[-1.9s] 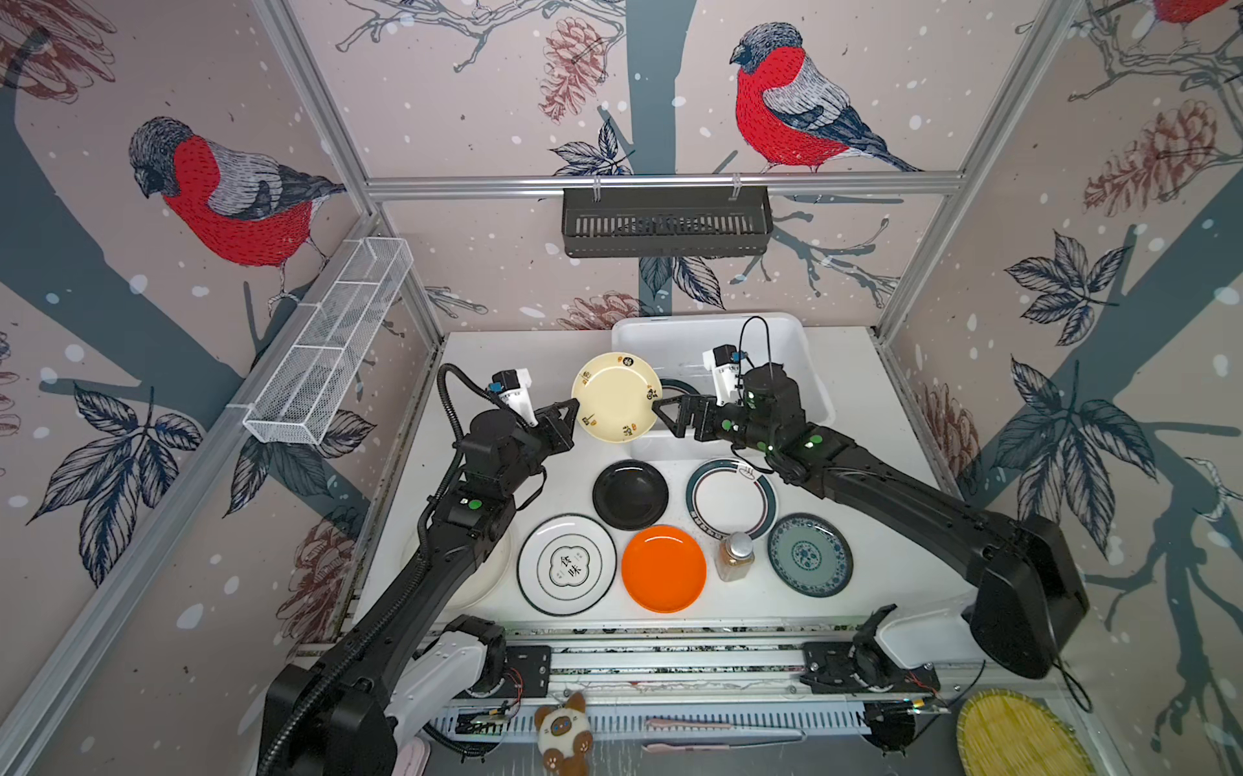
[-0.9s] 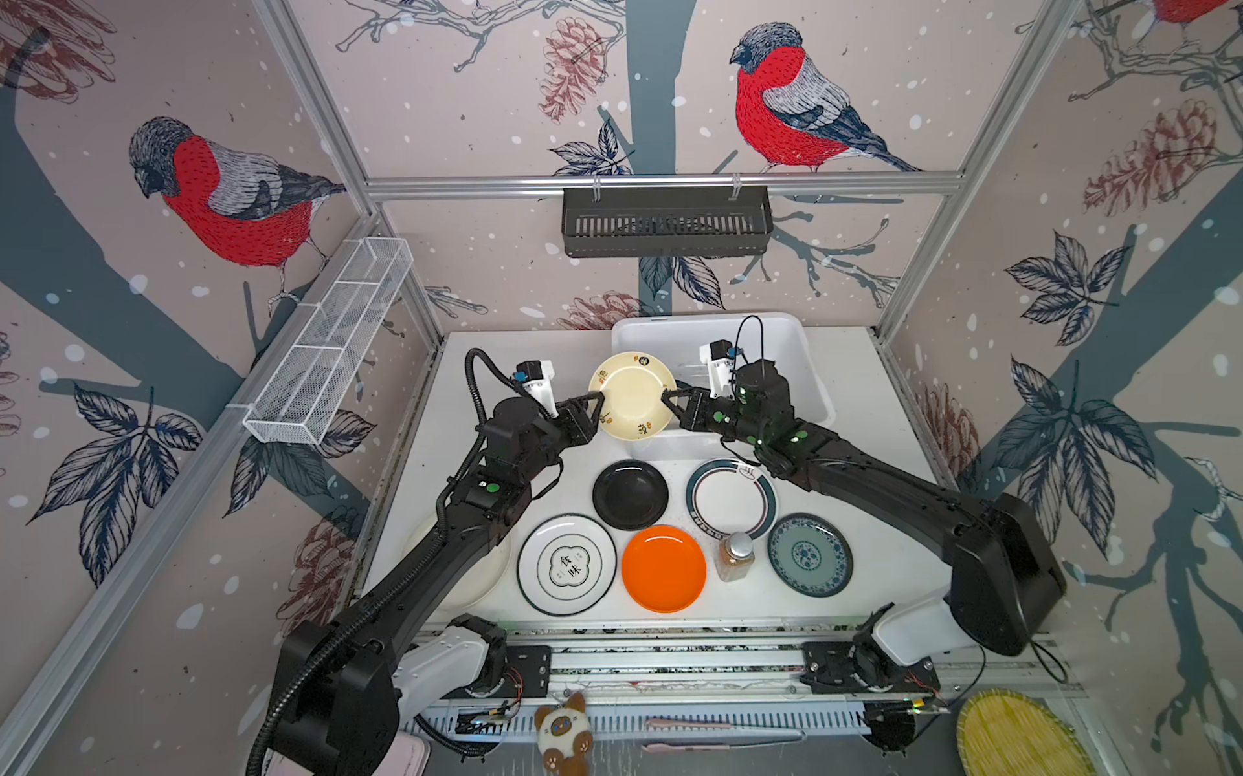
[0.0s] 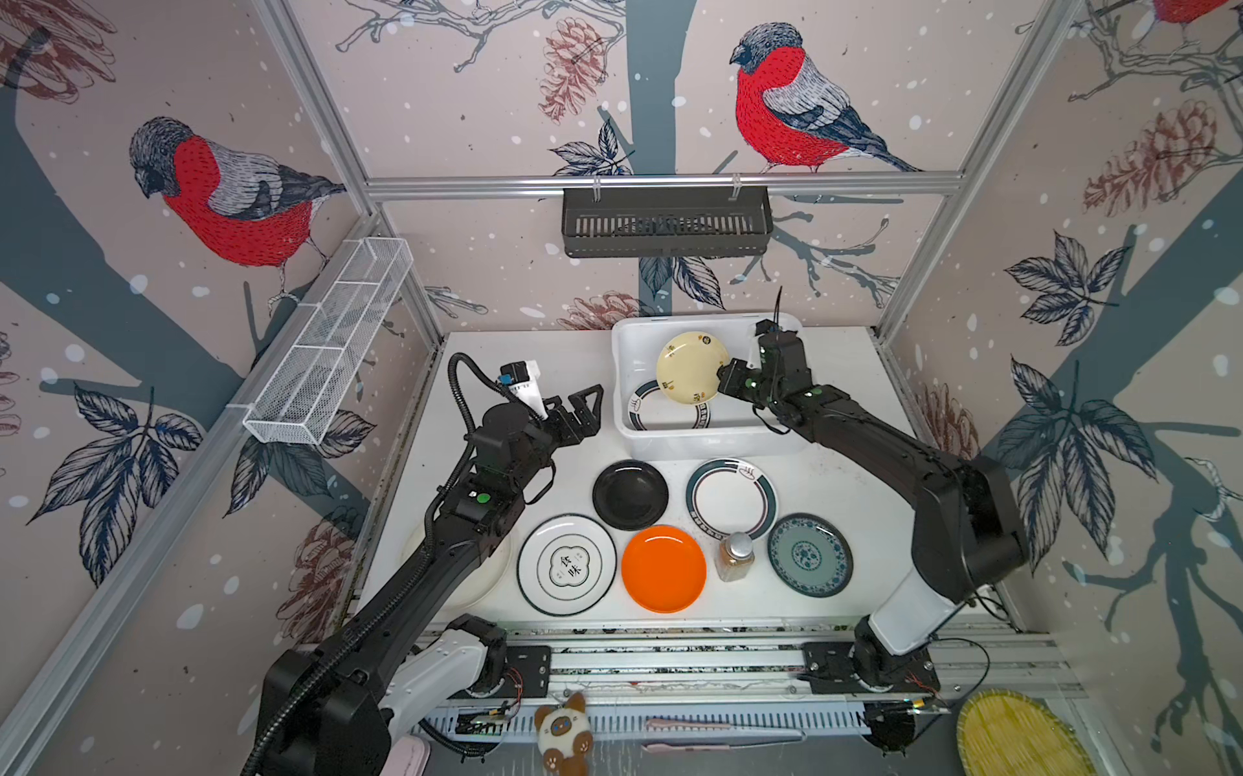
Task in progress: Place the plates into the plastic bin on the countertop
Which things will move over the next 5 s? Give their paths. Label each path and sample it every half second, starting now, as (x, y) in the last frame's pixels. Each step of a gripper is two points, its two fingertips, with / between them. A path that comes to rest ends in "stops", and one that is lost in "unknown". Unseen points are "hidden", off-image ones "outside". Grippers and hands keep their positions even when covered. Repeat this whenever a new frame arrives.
small yellow patterned plate: (691, 367) (680, 392) (674, 398) stops
robot's left gripper: (561, 397)/(600, 388) (556, 397)/(597, 387) (558, 398)/(599, 388) (558, 398)/(599, 388) (533, 408)/(579, 394) (498, 460)/(545, 438) (495, 511)/(536, 483) (502, 520)/(541, 494) (504, 527)/(532, 509) (504, 523)/(523, 512) (511, 509)/(520, 504)
robot's right gripper: (720, 368)/(721, 369) (706, 390)/(707, 390) (699, 391)/(700, 392) (687, 393)/(716, 399) (688, 367)/(724, 373) (696, 374)/(732, 377) (710, 397)/(744, 398) (721, 408)/(754, 403) (722, 409)/(756, 404) stops

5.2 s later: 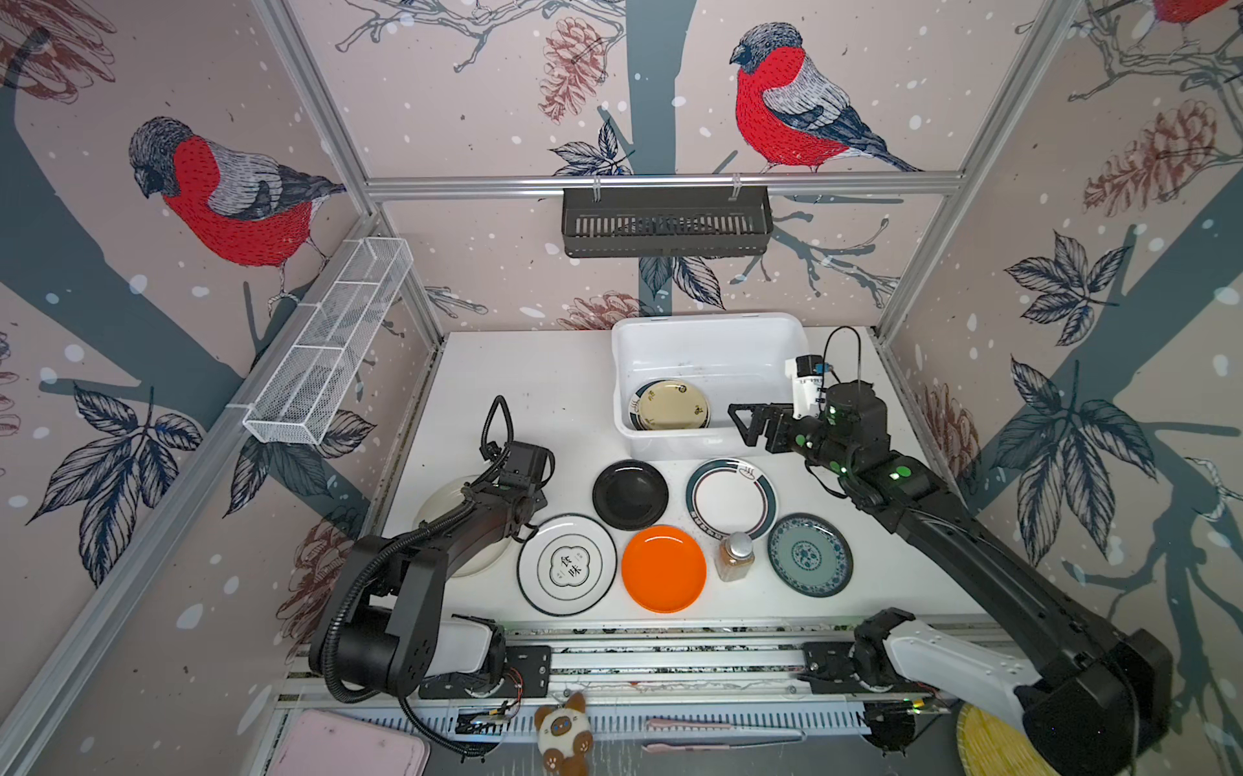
large cream plate: (464, 528) (466, 516) (515, 463) (565, 410) (612, 378) (655, 377) (688, 376) (685, 374) (697, 366) (697, 355) (687, 367)
robot's left gripper: (512, 501)/(517, 499) (515, 487)/(517, 486) (543, 442)/(545, 441) (600, 408)/(603, 408) (677, 410)/(680, 411) (716, 419)/(719, 421) (729, 422)/(731, 424) (713, 406)/(740, 430) (676, 393)/(728, 428) (608, 382)/(657, 404) (607, 399)/(650, 417)
robot's right gripper: (729, 407)/(765, 407) (728, 407)/(765, 408) (719, 406)/(754, 407) (706, 392)/(741, 393) (713, 380)/(749, 383) (715, 380)/(744, 383) (725, 381)/(736, 382) (734, 382)/(735, 382) (751, 371)/(753, 371) (745, 352)/(747, 352) (731, 357)/(733, 358)

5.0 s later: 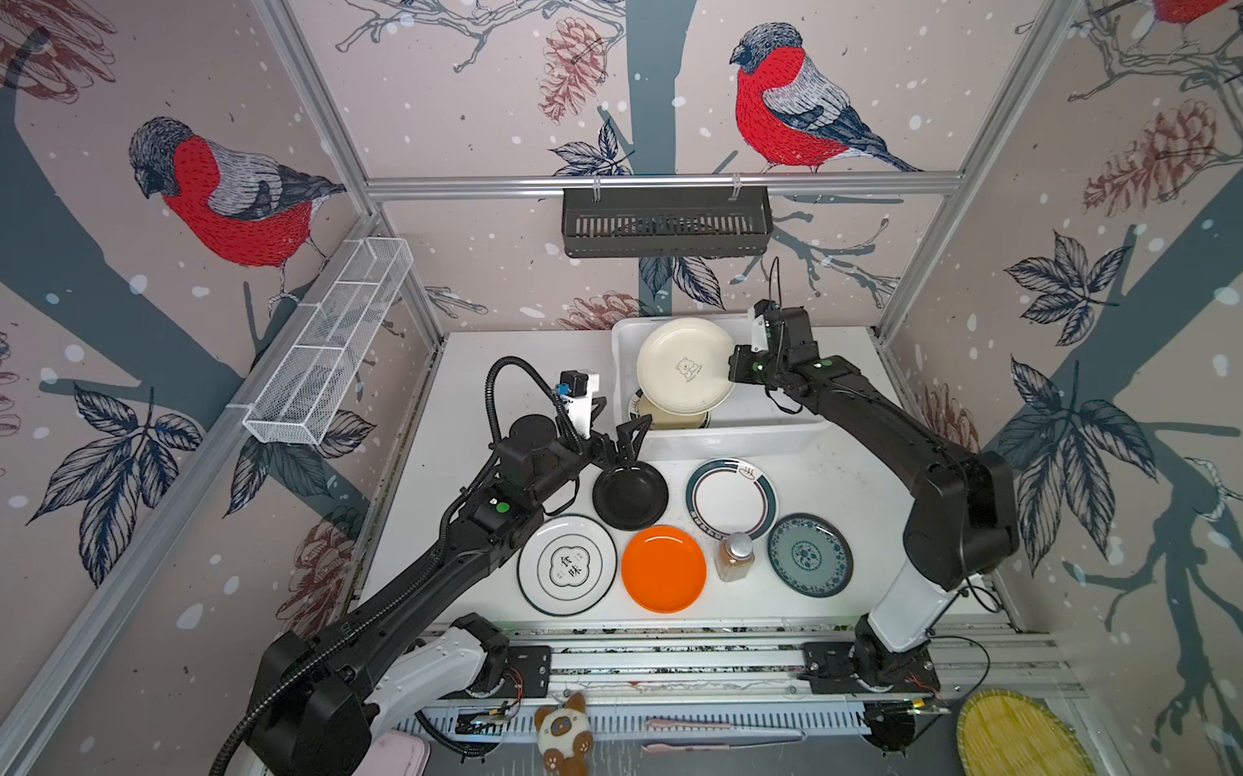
large cream plate: (688, 367) (679, 382) (674, 390) stops
robot's left gripper: (607, 399)/(650, 417) (587, 402)/(633, 412) (575, 405)/(623, 412) (567, 410)/(616, 414) (546, 425)/(596, 424) (517, 449)/(567, 437) (516, 486)/(565, 471) (522, 525)/(568, 505) (518, 560)/(561, 531) (511, 568)/(554, 536) (516, 569)/(552, 542)
robot's right gripper: (731, 357)/(733, 358) (721, 374)/(722, 374) (715, 384)/(716, 384) (707, 384)/(717, 386) (696, 377)/(733, 383) (724, 353)/(766, 359) (731, 356)/(773, 363) (732, 365)/(773, 371) stops

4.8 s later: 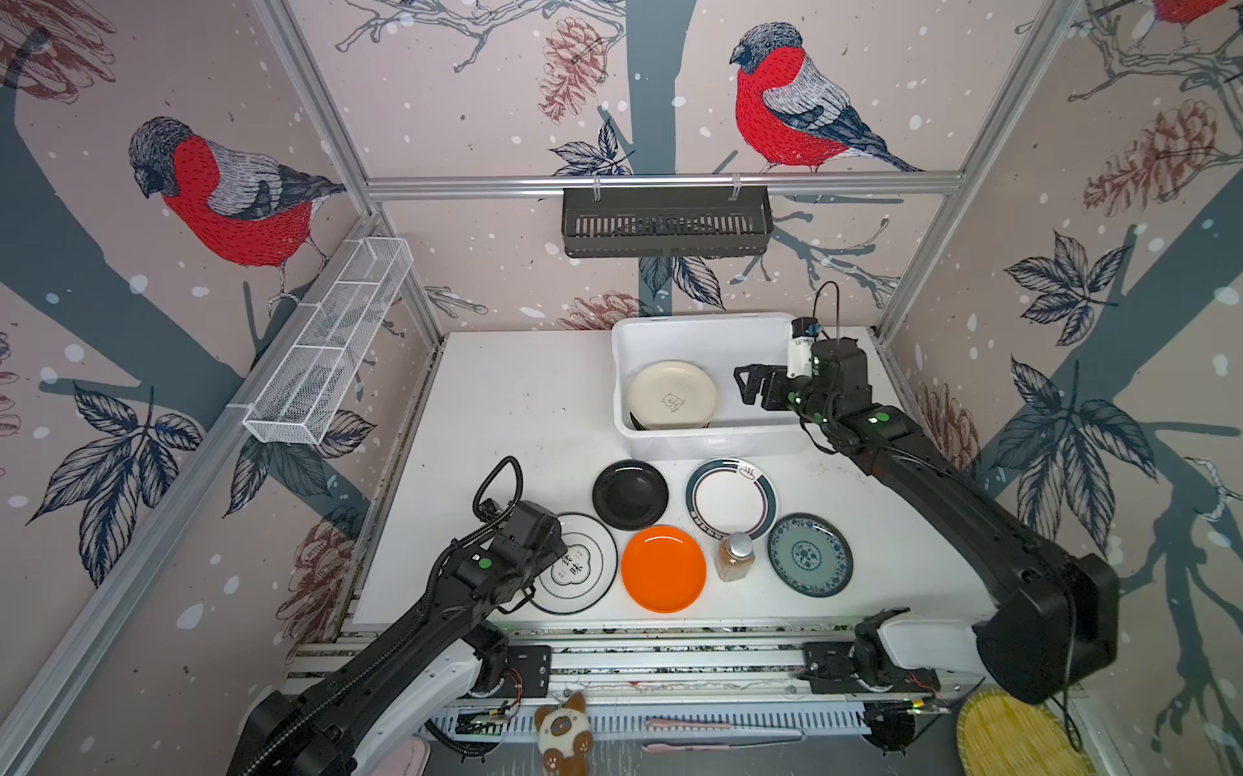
white plate with thin black rim: (567, 563) (571, 561) (577, 563) (581, 563) (581, 563) (575, 561) (565, 545) (553, 533) (554, 530) (567, 529) (570, 526)
robot's left gripper: (512, 569)/(553, 538) (520, 566)/(551, 541) (526, 562)/(546, 546) (530, 558)/(551, 542) (518, 554)/(556, 532) (514, 550)/(557, 524) (497, 550)/(538, 519) (482, 542)/(521, 509) (501, 532)/(533, 508) (520, 534)/(534, 523) (522, 533)/(532, 525)

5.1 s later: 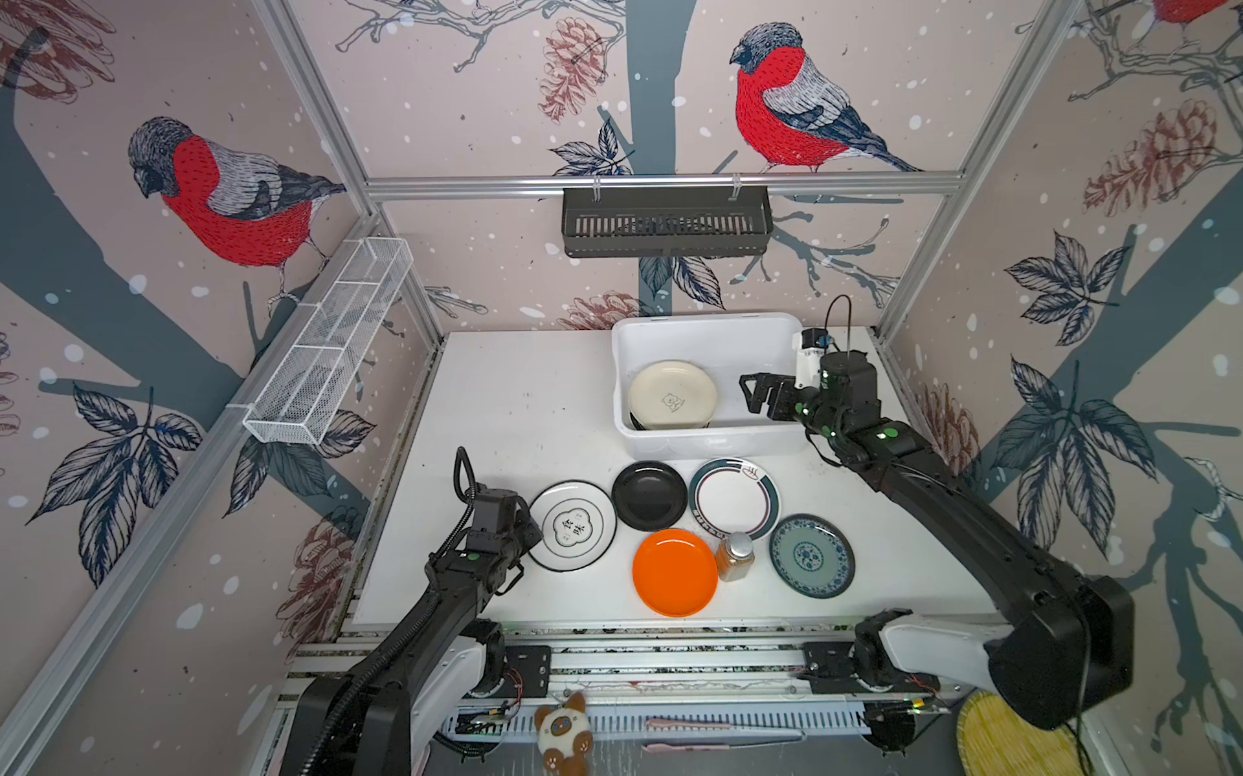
white plate with thin black rim: (571, 526) (567, 510) (566, 505) (565, 501) (559, 491) (552, 481) (554, 472) stops
robot's left gripper: (523, 532)/(532, 526) (522, 531)/(529, 526) (523, 529)/(528, 524) (522, 524)/(524, 522) (517, 503)/(518, 501) (511, 488)/(513, 486) (509, 462)/(510, 461) (497, 432)/(498, 431) (492, 480)/(527, 447) (512, 499)/(525, 480) (519, 502)/(530, 485)
robot's right gripper: (742, 378)/(782, 382) (742, 378)/(782, 382) (739, 379)/(780, 384) (739, 379)/(779, 384) (737, 379)/(777, 385) (734, 379)/(773, 385) (729, 382)/(766, 387) (719, 383)/(753, 388) (713, 384)/(746, 389) (722, 385)/(757, 390) (726, 385)/(761, 390)

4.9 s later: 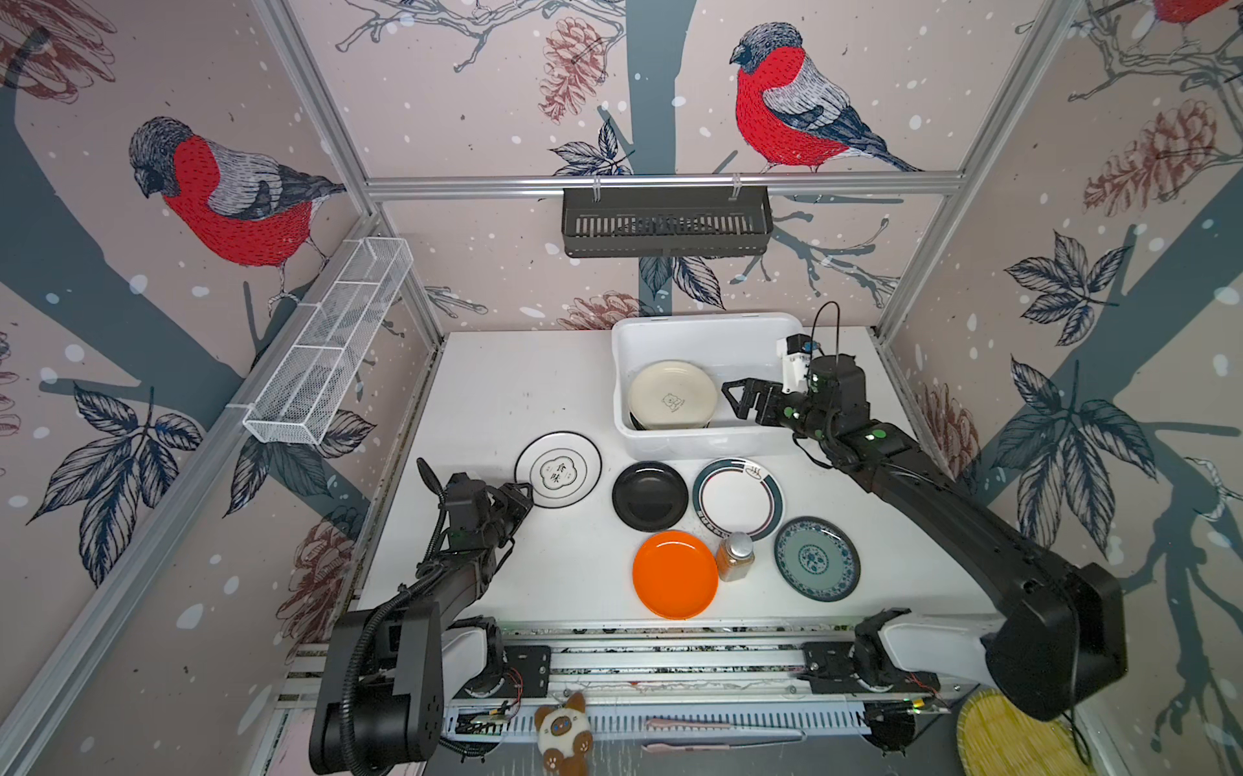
white plate with thin black rim: (557, 469) (559, 466) (560, 462) (561, 458) (550, 411) (570, 369) (618, 371) (643, 375) (656, 378) (669, 374) (679, 366)
robot's left gripper: (519, 502)/(530, 485) (525, 502)/(532, 489) (538, 489)/(540, 486) (532, 478)/(533, 476) (506, 435)/(507, 433) (539, 389)/(540, 388) (582, 385)/(583, 384) (605, 392)/(607, 391) (599, 397)/(616, 387) (587, 403)/(616, 391) (588, 411)/(616, 399)
robot's right gripper: (724, 385)/(759, 390) (727, 386)/(762, 391) (729, 387)/(766, 393) (731, 387)/(767, 394) (725, 390)/(759, 397) (667, 398)/(696, 398) (655, 393)/(681, 393) (672, 396)/(677, 397) (684, 394)/(685, 394) (713, 369)/(714, 370) (718, 362)/(719, 362)

